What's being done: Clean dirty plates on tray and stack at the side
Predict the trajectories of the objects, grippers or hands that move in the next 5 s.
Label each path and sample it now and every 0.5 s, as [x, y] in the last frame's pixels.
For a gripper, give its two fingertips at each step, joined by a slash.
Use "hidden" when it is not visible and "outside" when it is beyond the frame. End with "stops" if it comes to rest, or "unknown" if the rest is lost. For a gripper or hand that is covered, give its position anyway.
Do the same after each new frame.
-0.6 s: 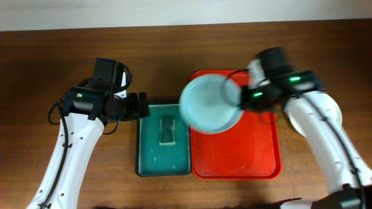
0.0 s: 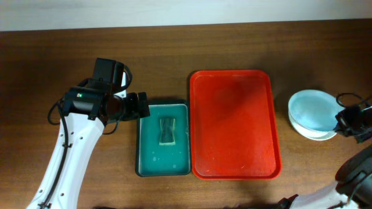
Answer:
robot's right gripper: [335, 130]/[335, 130] [328, 102]/[337, 114] [220, 122]/[245, 111] [215, 124]/[240, 116] [232, 124]/[259, 104] [249, 148]/[280, 128] [239, 144]/[268, 125] [233, 142]/[259, 124] stops

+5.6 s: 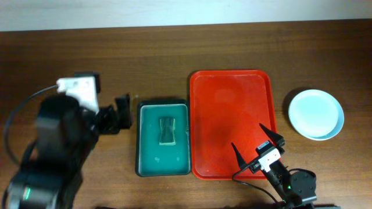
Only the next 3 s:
robot's left gripper: [94, 98]/[132, 95] [88, 132]/[123, 131] [91, 129]/[124, 127] [95, 133]/[127, 132] stops

